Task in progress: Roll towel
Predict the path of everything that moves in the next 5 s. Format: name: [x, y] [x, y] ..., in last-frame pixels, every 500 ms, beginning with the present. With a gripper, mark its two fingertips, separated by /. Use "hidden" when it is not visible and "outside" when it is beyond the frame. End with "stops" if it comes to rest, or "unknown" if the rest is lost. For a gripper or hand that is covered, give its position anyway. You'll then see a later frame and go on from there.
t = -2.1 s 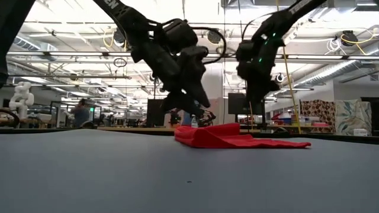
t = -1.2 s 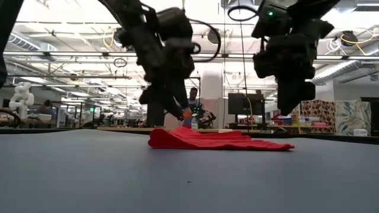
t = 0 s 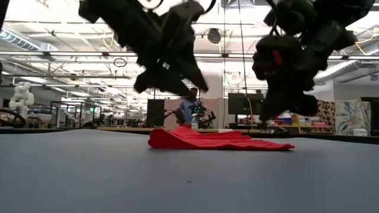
red towel: [212, 141] [213, 141] [213, 141] [213, 141] [222, 144] [228, 146] [232, 147] stops
robot's left gripper: [197, 96]/[208, 85] [203, 76]/[213, 59] [179, 98]/[188, 89] [170, 116]/[178, 109] [161, 146]/[168, 137] [142, 118]/[145, 90] [167, 38]/outside [175, 23]/outside [158, 44]/[160, 2] [147, 67]/[153, 23] [147, 85]/[154, 51]
robot's right gripper: [262, 119]/[262, 119] [270, 147]/[270, 147] [275, 136]/[275, 136] [274, 139]/[274, 139] [302, 155]/[302, 155] [315, 139]/[315, 139] [356, 89]/[356, 89] [372, 97]/[359, 107] [374, 109]/[341, 118] [372, 130]/[339, 132] [364, 143]/[338, 144]

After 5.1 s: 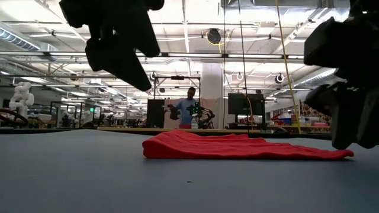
red towel: [232, 147] [232, 147] [232, 147] [232, 147] [232, 147] [232, 147] [232, 147] [232, 147] [232, 147] [229, 147] [224, 143]
robot's left gripper: [148, 85]/[154, 50] [166, 66]/[174, 23] [165, 65]/[173, 22] [164, 68]/[172, 28] [169, 67]/[178, 33] [177, 63]/[187, 44] [185, 51]/[202, 30] [196, 46]/[212, 23] [229, 59]/[254, 40] [253, 88]/[281, 80] [257, 91]/[286, 80]
robot's right gripper: [363, 144]/[340, 147] [354, 142]/[342, 149] [365, 142]/[352, 153] [352, 140]/[347, 152] outside/[374, 149] [347, 133]/[321, 131] [342, 138]/[322, 134] [326, 114]/[306, 115] [355, 125]/[326, 127] [340, 165]/[318, 162] [325, 148]/[324, 149]

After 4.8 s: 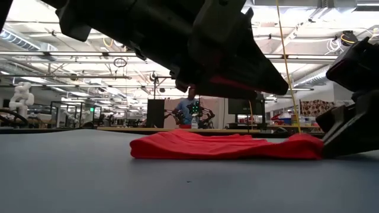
red towel: [224, 146] [224, 139] [223, 136] [223, 134] [238, 135] [238, 135] [238, 133] [236, 128] [236, 124] [234, 123] [231, 124]
robot's left gripper: [256, 91]/[285, 81] [267, 106]/[300, 101] [271, 116]/[304, 115] [279, 117]/[280, 117] [294, 131]/[295, 131] [298, 133]/[299, 132] [295, 131]/[298, 129] [274, 115]/[310, 79] [178, 104]/[176, 114] [154, 115]/[147, 138] [153, 122]/[147, 150]
robot's right gripper: [327, 155]/[323, 155] [317, 128]/[316, 128] [309, 116]/[309, 116] [306, 112]/[305, 113] [364, 128]/[319, 122] [331, 134]/[309, 120] [323, 126]/[322, 125] [314, 110]/[314, 110] [290, 86]/[290, 86] [279, 95]/[279, 95] [273, 103]/[273, 103]

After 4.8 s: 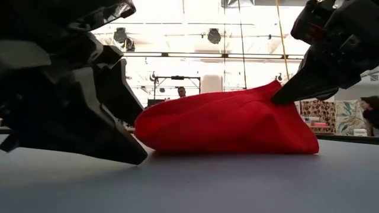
red towel: [231, 123] [231, 125] [245, 120] [264, 125] [280, 141] [281, 147] stops
robot's left gripper: [152, 125]/[145, 153] [156, 123]/[153, 144] [161, 122]/[161, 123] [189, 72]/[189, 71] [185, 152]/[185, 151] [191, 148]/[192, 148] [190, 128]/[201, 115] [207, 72]/[221, 51] [209, 103]/[225, 101] [211, 125]/[225, 137] [203, 159]/[216, 170]
robot's right gripper: [274, 101]/[274, 101] [274, 105]/[274, 105] [291, 112]/[291, 112] outside outside outside outside outside outside outside outside

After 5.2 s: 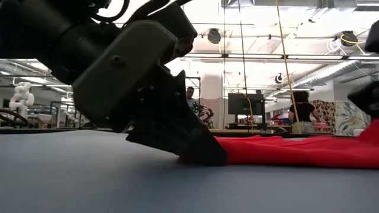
red towel: [282, 148] [289, 145] [292, 144] [292, 146] [290, 147] [288, 149] [285, 149] [281, 149] [278, 150] [282, 146] [282, 147]
robot's left gripper: [205, 163]/[215, 170] [214, 170]/[215, 170] [212, 173]/[213, 173] [211, 177]/[212, 177] [209, 182]/[210, 182] [204, 169]/[211, 164] [227, 82]/[240, 63] [217, 144]/[231, 150] [217, 173]/[229, 179] [228, 161]/[230, 159] [227, 149]/[228, 147]
robot's right gripper: outside outside outside outside outside/[377, 168] outside [367, 159]/[366, 159] [357, 157]/[356, 157] [363, 155]/[360, 155] outside outside

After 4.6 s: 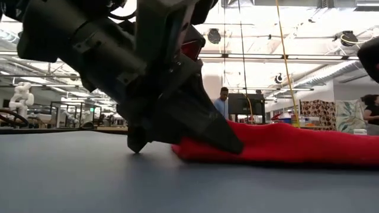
red towel: [283, 145] [282, 147] [277, 148] [270, 143] [265, 137] [265, 138] [268, 136] [276, 135] [283, 134] [283, 135] [282, 137]
robot's left gripper: [232, 151]/[233, 150] [227, 149]/[229, 147] [220, 158]/[222, 156] [192, 108]/[198, 81] [213, 75]/[227, 50] [233, 131]/[267, 151] [248, 149]/[250, 149] [265, 151]/[266, 151] [259, 160]/[261, 159] [254, 168]/[256, 167] [254, 169]/[255, 168]
robot's right gripper: outside outside outside outside outside/[378, 132] [370, 126]/[370, 127] [358, 121]/[352, 124] outside outside/[367, 126] outside/[352, 117] outside/[347, 150]

